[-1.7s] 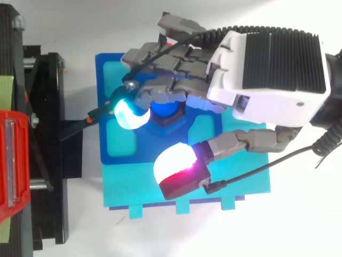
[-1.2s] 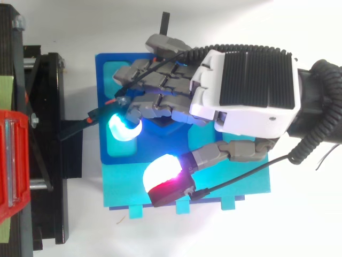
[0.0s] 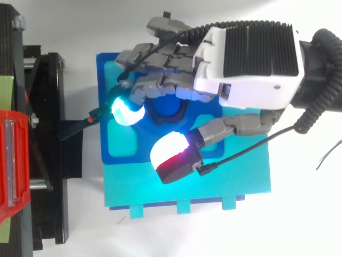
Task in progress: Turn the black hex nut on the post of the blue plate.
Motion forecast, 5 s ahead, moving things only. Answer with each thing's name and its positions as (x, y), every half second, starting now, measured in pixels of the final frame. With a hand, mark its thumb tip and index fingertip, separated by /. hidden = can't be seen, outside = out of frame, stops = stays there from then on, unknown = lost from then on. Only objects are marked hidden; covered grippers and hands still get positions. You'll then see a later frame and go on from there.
five-fingered robot hand: (159, 156)/(128, 115) (159, 147)/(125, 105) (158, 137)/(121, 96) (157, 127)/(117, 86) (148, 171)/(111, 123) (152, 174)/(118, 128) (157, 176)/(126, 132) (163, 170)/(131, 129) (168, 159)/(134, 121) (169, 142)/(130, 114) (170, 129)/(130, 101)

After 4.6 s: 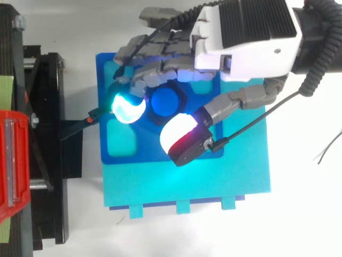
five-fingered robot hand: (168, 138)/(129, 112) (171, 126)/(131, 98) (182, 102)/(141, 79) (173, 89)/(130, 64) (157, 132)/(118, 97) (163, 160)/(118, 117) (164, 171)/(120, 125) (162, 170)/(121, 126) (167, 158)/(127, 118) (177, 138)/(134, 102) (184, 122)/(136, 87)

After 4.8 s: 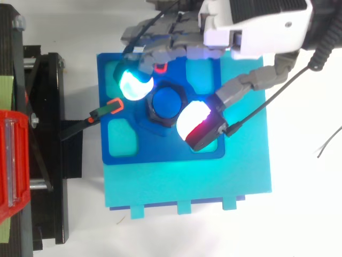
five-fingered robot hand: (184, 125)/(136, 89) (183, 117)/(135, 82) (177, 123)/(131, 87) (169, 148)/(126, 106) (169, 161)/(129, 118) (169, 163)/(130, 121) (168, 166)/(131, 123) (170, 164)/(132, 123) (173, 155)/(132, 116) (179, 142)/(132, 105) (183, 134)/(134, 99)

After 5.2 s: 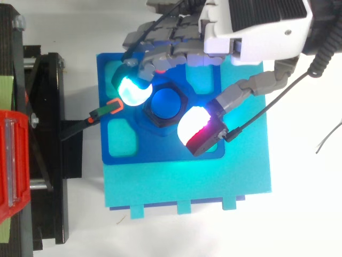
five-fingered robot hand: (185, 131)/(135, 95) (192, 117)/(143, 81) (180, 123)/(136, 85) (167, 153)/(126, 110) (164, 172)/(125, 126) (167, 169)/(127, 125) (172, 162)/(130, 120) (176, 154)/(133, 115) (180, 141)/(135, 102) (184, 127)/(137, 89) (189, 114)/(139, 76)

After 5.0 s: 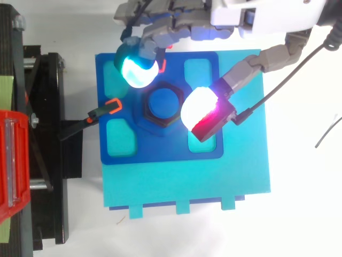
five-fingered robot hand: (189, 114)/(139, 76) (168, 136)/(121, 91) (162, 158)/(118, 109) (161, 175)/(120, 125) (163, 183)/(123, 134) (165, 182)/(127, 133) (168, 174)/(129, 127) (172, 165)/(130, 120) (177, 155)/(132, 112) (180, 146)/(132, 104) (180, 137)/(131, 95)

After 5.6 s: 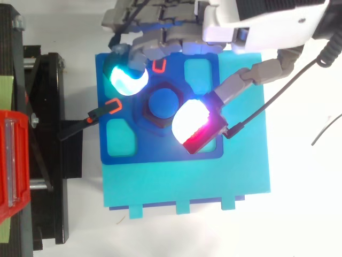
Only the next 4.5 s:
five-fingered robot hand: (180, 126)/(129, 84) (173, 142)/(125, 97) (173, 162)/(128, 115) (174, 166)/(130, 119) (172, 166)/(129, 119) (171, 166)/(128, 119) (172, 164)/(129, 117) (173, 159)/(129, 113) (174, 153)/(129, 107) (175, 146)/(130, 101)

